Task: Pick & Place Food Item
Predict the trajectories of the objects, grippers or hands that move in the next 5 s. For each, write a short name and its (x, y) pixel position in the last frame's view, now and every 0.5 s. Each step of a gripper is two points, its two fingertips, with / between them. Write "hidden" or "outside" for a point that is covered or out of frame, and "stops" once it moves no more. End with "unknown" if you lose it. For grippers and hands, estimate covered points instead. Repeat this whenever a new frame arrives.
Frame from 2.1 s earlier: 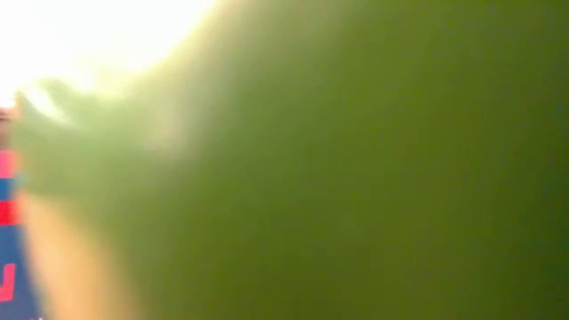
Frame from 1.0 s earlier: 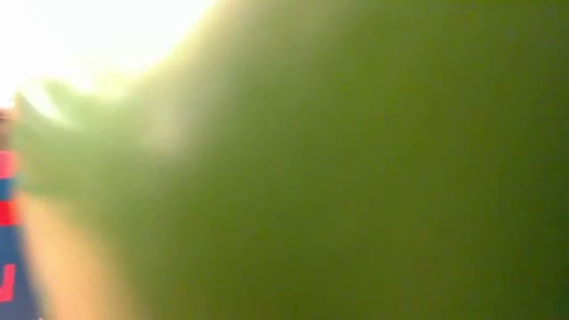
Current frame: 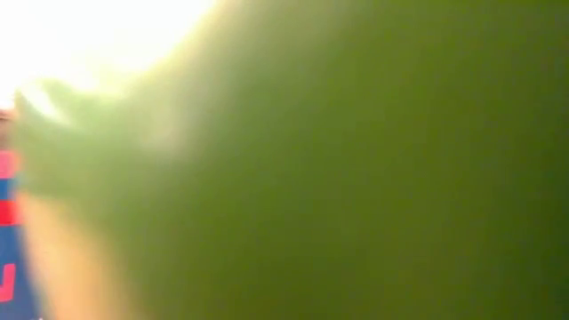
robot's right gripper: (349, 123)/(349, 123) (347, 127)/(347, 127) (312, 145)/(312, 145) (302, 157)/(302, 157) (298, 150)/(303, 150) (298, 69)/(303, 79) outside outside outside outside outside

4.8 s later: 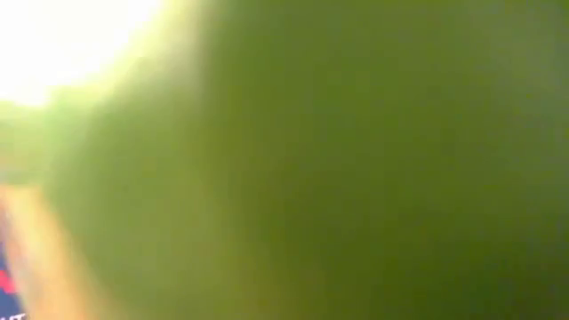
bright green pear: (307, 164) (316, 164) (328, 162) (342, 160) (354, 158) (357, 158) (344, 158) (349, 158) (357, 158) (389, 153) (295, 0)

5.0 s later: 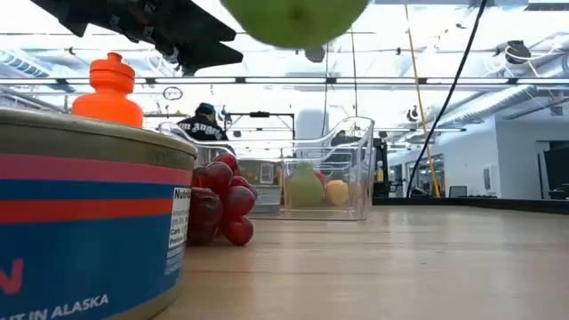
bright green pear: (295, 0) (302, 47) (311, 97) (331, 149) (339, 169) (342, 177) (340, 182) (339, 185) stops
robot's right gripper: outside (291, 21)/(291, 21) (309, 85)/(309, 85) (328, 132)/(328, 132) (337, 149)/(337, 149) (341, 155)/(341, 155) (337, 164)/(337, 164) (334, 160)/(334, 160) (338, 163)/(339, 163) (329, 154)/(332, 152) (324, 119)/(329, 120)

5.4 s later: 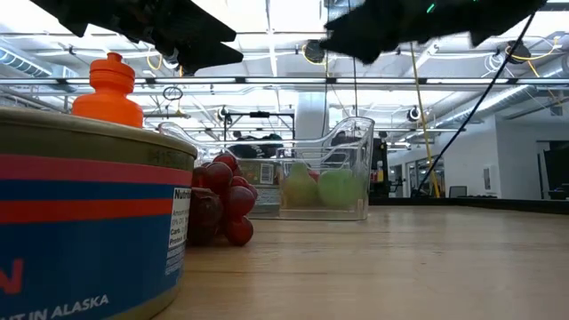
bunch of red grapes: (213, 203) (213, 203) (212, 203) (211, 202) (209, 200) (207, 199) (206, 199) (205, 201) (207, 200) (221, 138) (287, 69)
robot's right gripper: (321, 27)/(319, 44) outside/(263, 25) (199, 164)/(191, 130) (205, 176)/(199, 159) (174, 203)/(172, 189) (175, 179)/(175, 179) (198, 61)/(198, 61) (177, 183)/(172, 151) (173, 175)/(173, 173) (201, 53)/(201, 53) outside

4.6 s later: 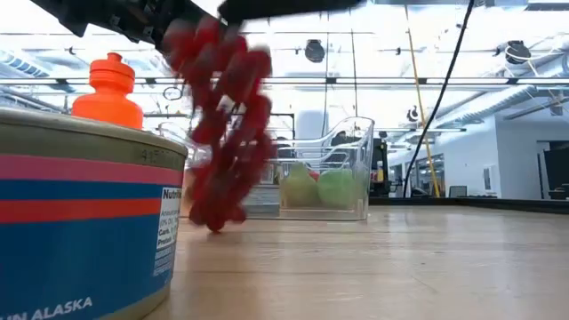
bunch of red grapes: (224, 123) (302, 55) (425, 22) (414, 28) (401, 46) (397, 48) (397, 51) (385, 71) (389, 82) (380, 93) (371, 105)
robot's right gripper: (220, 21)/(220, 21) outside outside outside outside outside outside (381, 7)/(381, 7) (385, 20)/(385, 20) (406, 40)/(406, 40) (389, 52)/(389, 52)

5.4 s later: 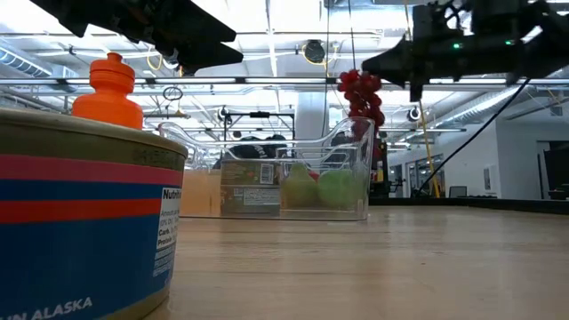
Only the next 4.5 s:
bunch of red grapes: (364, 114) (352, 123) (345, 142) (338, 144) (330, 147) (328, 152) (330, 160) (330, 166) (329, 172) (329, 176)
robot's right gripper: (362, 66)/(362, 66) (348, 82)/(348, 82) (344, 101)/(344, 101) (333, 120)/(333, 120) (326, 114)/(326, 114) (326, 106)/(326, 106) (329, 127)/(329, 127) (323, 131)/(323, 131) (321, 136)/(326, 135) (322, 103)/(331, 106)

